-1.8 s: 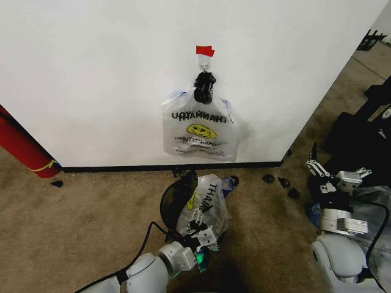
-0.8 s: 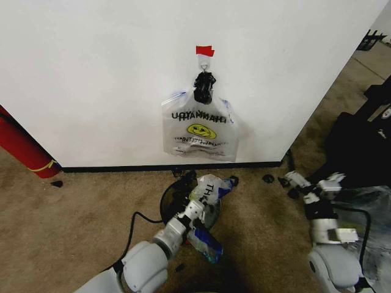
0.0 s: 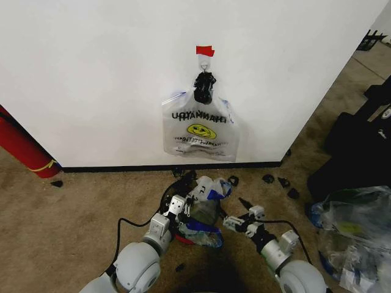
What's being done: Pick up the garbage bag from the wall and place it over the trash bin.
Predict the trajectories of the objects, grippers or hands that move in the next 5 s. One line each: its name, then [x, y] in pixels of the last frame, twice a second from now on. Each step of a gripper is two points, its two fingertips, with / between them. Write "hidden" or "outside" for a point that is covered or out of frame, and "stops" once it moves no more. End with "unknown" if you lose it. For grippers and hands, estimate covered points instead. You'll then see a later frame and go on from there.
translucent smiley plastic bag with blue handles: [203, 212] [205, 213] [205, 213] [204, 213] [207, 213] [216, 213] [217, 205] [216, 196] [221, 193] [225, 203] [231, 197]
black mesh trash bin: [191, 210] [191, 210] [191, 210] [190, 210] [193, 211] [206, 213] [215, 210] [223, 204] [225, 198] [227, 198] [234, 194]
robot's left gripper: [191, 196]/[191, 196] [195, 193]/[195, 193] [195, 192]/[195, 192] [194, 192]/[194, 192] [194, 193]/[194, 193] [203, 196]/[204, 196] [186, 188]/[186, 188] [178, 190]/[178, 190] [186, 183]/[200, 191] [183, 173]/[207, 188] [189, 172]/[213, 188]
robot's right gripper: [238, 200]/[219, 206] [234, 203]/[215, 210] [221, 207]/[205, 208] [216, 205]/[205, 203] [213, 207]/[212, 207] [229, 211]/[229, 211] [247, 196]/[247, 196] [249, 192]/[249, 192] [252, 184]/[252, 184] [248, 183]/[248, 183] [255, 181]/[255, 181]

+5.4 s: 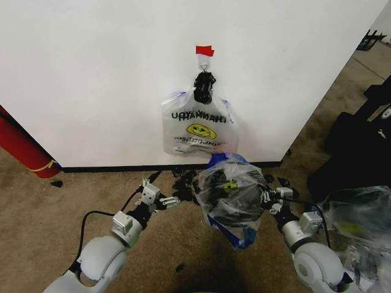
translucent smiley plastic bag with blue handles: [231, 198] [225, 199] [224, 206] [222, 209] [219, 210] [218, 204] [221, 198] [220, 200] [221, 199] stops
black mesh trash bin: [233, 194] [229, 195] [227, 198] [225, 200] [222, 203] [224, 199] [227, 195] [229, 197] [227, 196] stops
robot's left gripper: [163, 172]/[185, 185] [156, 164]/[178, 177] [177, 170]/[197, 185] [177, 173]/[197, 188] [167, 169]/[187, 182] [158, 162]/[179, 175] [194, 186]/[213, 213] [207, 209]/[218, 241] [213, 218]/[219, 237] [212, 231]/[212, 231] [204, 231]/[204, 231]
robot's right gripper: [259, 183]/[259, 183] [256, 181]/[256, 181] [250, 182]/[250, 182] [247, 183]/[247, 184] [247, 187]/[246, 187] [252, 184]/[252, 184] stops

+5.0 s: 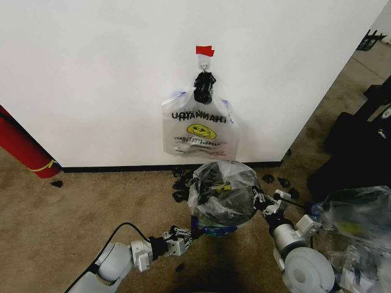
translucent smiley plastic bag with blue handles: [222, 197] [221, 194] [221, 190] [224, 187] [219, 195] [217, 196] [214, 196] [214, 197] [214, 198] [213, 192] [209, 192]
black mesh trash bin: [225, 194] [225, 192] [226, 189] [229, 185] [223, 192] [219, 194] [215, 195] [214, 197] [214, 198] [213, 193] [209, 193]
robot's left gripper: [204, 231]/[204, 231] [190, 223]/[190, 223] [187, 220]/[189, 229] [171, 179]/[184, 200] [209, 189]/[222, 199] [222, 192]/[222, 193] [224, 188]/[224, 188] [215, 185]/[215, 185] [206, 183]/[207, 183] [212, 187]/[212, 187] [210, 198]/[210, 198]
robot's right gripper: [253, 185]/[253, 185] [254, 190]/[254, 190] [253, 185]/[252, 185] [257, 181]/[257, 181] [251, 184]/[250, 184] [248, 184]/[248, 184] [245, 184]/[245, 184] [241, 184]/[241, 184] [239, 185]/[239, 185] [240, 181]/[239, 181] [235, 177]/[235, 177]

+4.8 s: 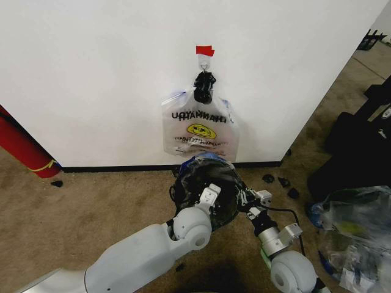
translucent smiley plastic bag with blue handles: [209, 191] [208, 194] [215, 188] [223, 184] [223, 182] [222, 182] [223, 181] [220, 181] [220, 182] [220, 183] [223, 183]
black mesh trash bin: [209, 192] [208, 195] [215, 188] [223, 184] [224, 183] [223, 182] [224, 181] [225, 181] [225, 182] [226, 181] [229, 180]
robot's left gripper: [214, 195]/[214, 195] [204, 188]/[204, 189] [221, 195]/[221, 195] [198, 191]/[205, 193] [186, 190]/[207, 196] [184, 197]/[203, 202] [191, 202]/[196, 203] [178, 207]/[178, 207] [177, 204]/[178, 204] [170, 208]/[183, 214] [163, 194]/[184, 205]
robot's right gripper: [235, 179]/[235, 179] [234, 179]/[234, 179] [239, 178]/[238, 178] [247, 176]/[247, 176] [246, 172]/[246, 172] [246, 172]/[246, 172] [248, 170]/[247, 170] [251, 174]/[250, 174] [249, 179]/[249, 179] [252, 178]/[252, 178] [254, 176]/[254, 175]

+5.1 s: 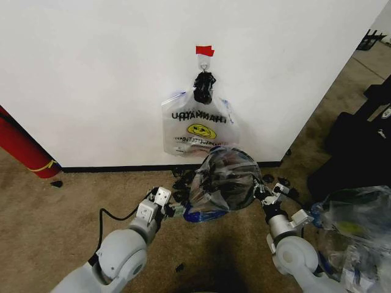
translucent smiley plastic bag with blue handles: [224, 183] [223, 191] [225, 195] [226, 197] [225, 199] [223, 202] [220, 205] [218, 206] [219, 202] [220, 197] [228, 186]
black mesh trash bin: [230, 179] [226, 187] [226, 191] [227, 194] [226, 196] [224, 198] [221, 201] [220, 203] [221, 198] [223, 193] [231, 182]
robot's left gripper: [162, 190]/[185, 200] [178, 152]/[202, 160] [183, 153]/[203, 162] [180, 157]/[199, 168] [183, 161]/[203, 173] [177, 160]/[196, 172] [178, 162]/[197, 175] [174, 160]/[192, 171] [166, 153]/[184, 166] [170, 145]/[190, 156] [162, 189]/[182, 202]
robot's right gripper: [254, 175]/[254, 175] [251, 179]/[250, 179] [253, 177]/[253, 177] [251, 178]/[251, 178] [249, 179]/[248, 179] [245, 180]/[245, 180] [243, 182]/[243, 182] [242, 183]/[242, 183] [245, 178]/[245, 178] [248, 178]/[248, 178] [259, 171]/[259, 171]

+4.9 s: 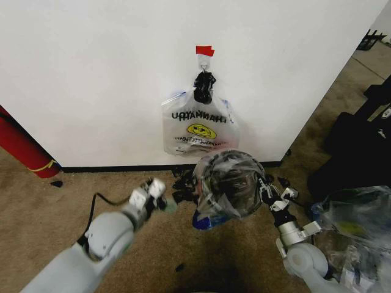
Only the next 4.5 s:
translucent smiley plastic bag with blue handles: [227, 187] [232, 179] [232, 178] [233, 176] [233, 175] [229, 177] [227, 177] [226, 177] [223, 178] [220, 180]
black mesh trash bin: [230, 184] [235, 176] [236, 175] [236, 174] [236, 173] [231, 177] [229, 175] [228, 174] [225, 177] [222, 179]
robot's left gripper: [155, 170]/[176, 182] [173, 202]/[193, 214] [180, 206]/[201, 221] [182, 199]/[205, 211] [187, 199]/[210, 212] [171, 191]/[191, 202] [175, 194]/[194, 207] [177, 189]/[197, 203] [184, 164]/[208, 170] [210, 173]/[219, 176]
robot's right gripper: [257, 173]/[257, 173] [263, 168]/[263, 168] [264, 166]/[264, 165] [264, 165]/[264, 165] [265, 164]/[265, 164] [261, 167]/[261, 167] [258, 167]/[258, 167] [255, 167]/[255, 167] [251, 169]/[250, 169] [246, 169]/[246, 169]

